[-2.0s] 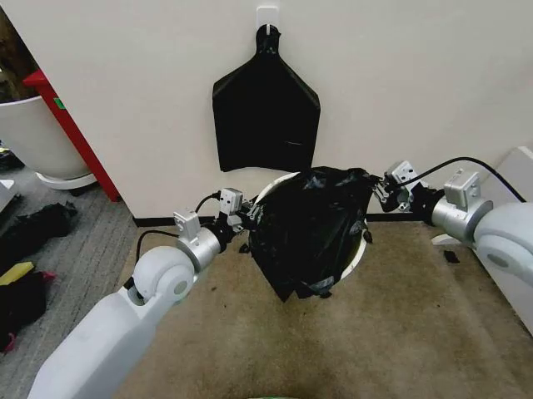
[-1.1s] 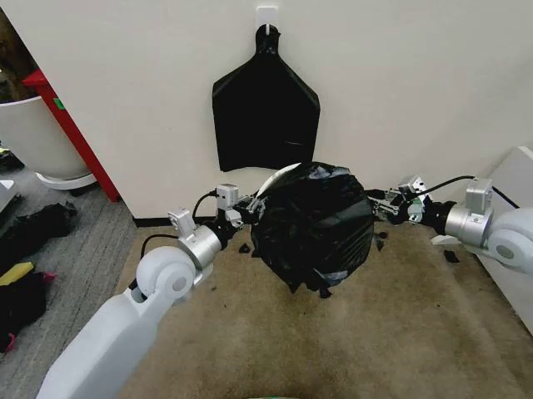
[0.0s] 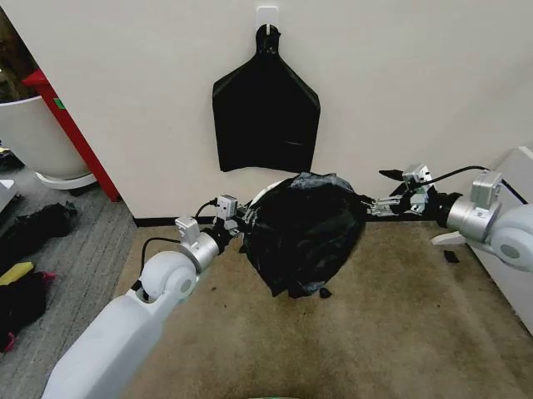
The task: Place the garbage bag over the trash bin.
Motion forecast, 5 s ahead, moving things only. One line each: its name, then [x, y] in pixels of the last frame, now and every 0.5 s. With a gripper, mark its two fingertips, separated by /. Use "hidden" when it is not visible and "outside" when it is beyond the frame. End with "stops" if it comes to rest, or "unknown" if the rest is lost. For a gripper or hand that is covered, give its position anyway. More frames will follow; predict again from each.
black garbage bag: [303, 233] [301, 228] [300, 223] [301, 223] [303, 224] [303, 222] [304, 220] [305, 221] [309, 225] [313, 230] [309, 236]
white trash bin: [301, 234] [300, 230] [298, 227] [299, 226] [301, 225] [301, 224] [302, 222] [304, 223] [308, 228] [311, 234] [313, 242]
robot's left gripper: [262, 199]/[264, 199] [259, 197]/[260, 197] [254, 196]/[255, 196] [260, 192]/[261, 192] [259, 193]/[260, 193] [248, 195]/[249, 195] [258, 185]/[260, 185] [265, 183]/[266, 183] [268, 187]/[270, 187] [274, 194]/[275, 195] [280, 199]/[281, 200]
robot's right gripper: [377, 172]/[354, 193] [385, 169]/[364, 188] [374, 157]/[351, 176] [388, 171]/[368, 187] [390, 167]/[370, 184] [384, 139]/[359, 162] [358, 158]/[327, 185] [349, 160]/[319, 185] [329, 165]/[316, 177] [325, 164]/[325, 164] [315, 171]/[315, 171]

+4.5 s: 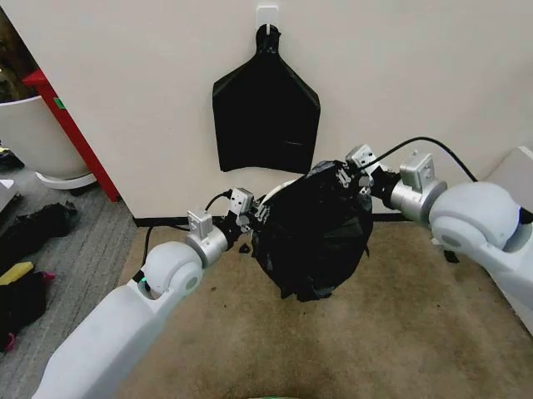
black garbage bag: [313, 230] [309, 236] [306, 241] [310, 242] [313, 235] [310, 213] [300, 204] [285, 206] [278, 198] [274, 185] [280, 184]
white trash bin: [311, 234] [313, 242] [314, 251] [318, 251] [318, 243] [310, 219] [300, 210] [286, 210] [280, 202] [276, 190] [281, 188]
robot's left gripper: [274, 194]/[275, 195] [280, 199]/[281, 200] [285, 204]/[286, 205] [286, 198]/[287, 199] [279, 190]/[280, 190] [267, 179]/[268, 179] [260, 178]/[262, 178] [244, 186]/[246, 186] [237, 181]/[238, 181] [234, 172]/[235, 172] [240, 163]/[241, 163]
robot's right gripper: [325, 164]/[325, 164] [315, 171]/[315, 171] [314, 164]/[314, 165] [330, 189]/[330, 189] [345, 194]/[346, 199] [364, 174]/[361, 194] [379, 167]/[376, 198] [375, 136]/[349, 155] [356, 159]/[322, 158] [346, 218]/[320, 198] [320, 228]/[301, 195]

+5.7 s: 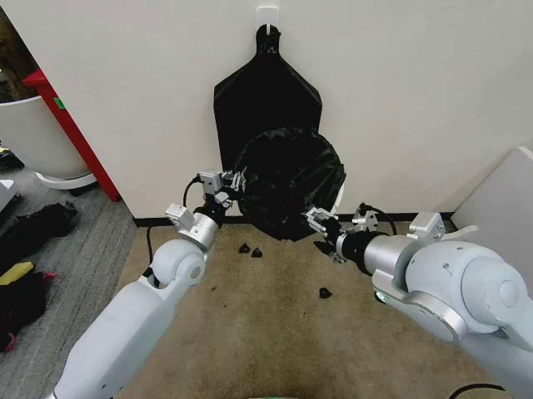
black garbage bag: [289, 183] [289, 185] [287, 185] [286, 184] [284, 184] [289, 189] [293, 190] [294, 185] [285, 195] [280, 212] [282, 227]
white trash bin: [288, 187] [288, 188] [287, 186] [285, 184] [282, 185] [288, 191] [294, 192] [295, 188] [285, 196] [280, 213] [282, 226]
robot's left gripper: [245, 158]/[246, 158] [245, 158]/[246, 158] [244, 157]/[245, 157] [240, 158]/[241, 158] [235, 164]/[236, 163] [241, 171]/[242, 170] [249, 174]/[250, 173] [249, 172]/[250, 171] [242, 176]/[243, 175] [240, 182]/[241, 182] [246, 214]/[247, 214]
robot's right gripper: [314, 239]/[299, 214] [311, 238]/[301, 221] [311, 240]/[311, 239] [315, 242]/[314, 242] [318, 243]/[317, 243] [307, 250]/[307, 249] [310, 246]/[310, 246] [321, 243]/[321, 243] [328, 256]/[312, 255] [350, 257]/[315, 257] [355, 201]/[316, 208]

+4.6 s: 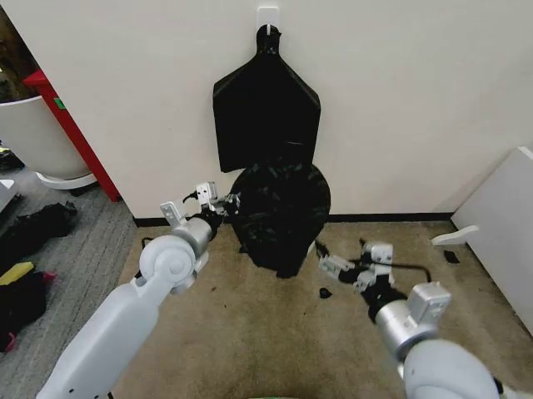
black garbage bag: [280, 216] [283, 229] [286, 243] [295, 244] [301, 245] [304, 248] [306, 251] [308, 255] stops
white trash bin: [280, 216] [283, 229] [286, 242] [294, 244] [300, 245] [303, 248] [305, 251] [307, 255] stops
robot's left gripper: [240, 189]/[241, 188] [246, 215]/[247, 215] [250, 212]/[251, 212] [262, 213]/[263, 213] [266, 214]/[267, 214] [267, 212]/[269, 212] [265, 214]/[267, 214] [266, 216]/[267, 216] [265, 211]/[266, 211] stops
robot's right gripper: [356, 241]/[319, 243] [342, 199]/[305, 210] [311, 217]/[289, 223] [298, 234]/[295, 235] [296, 229]/[296, 229] [289, 240]/[289, 240] [290, 245]/[289, 245] [300, 247]/[300, 247] [305, 256]/[304, 256] [297, 257]/[296, 257] [302, 258]/[302, 258]

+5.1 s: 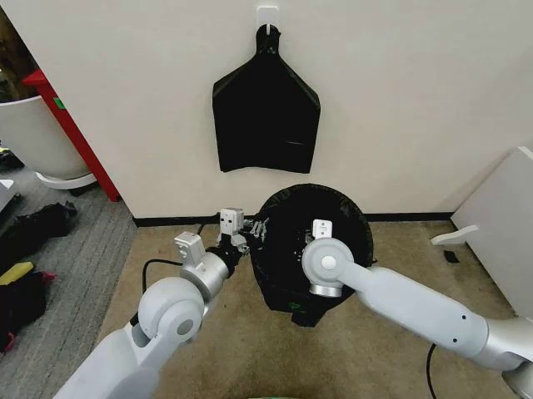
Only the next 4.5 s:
black garbage bag: [311, 252] [301, 260] [288, 260] [284, 276] [277, 277] stops
white trash bin: [310, 252] [300, 260] [287, 260] [283, 276] stops
robot's left gripper: [267, 211]/[268, 211] [261, 223]/[263, 223] [252, 229]/[253, 229] [246, 251]/[247, 251] [239, 254]/[241, 254] [236, 257]/[249, 255] [232, 256]/[259, 255] [187, 228]/[222, 233] [151, 251]/[190, 255] [137, 268]/[178, 270]
robot's right gripper: [302, 259]/[302, 259] [298, 255]/[298, 255] [302, 240]/[293, 240] [324, 178]/[293, 186] [345, 185]/[305, 194] [352, 177]/[312, 183] [369, 175]/[329, 178] [408, 205]/[370, 211] [399, 248]/[359, 252] [401, 258]/[360, 260]

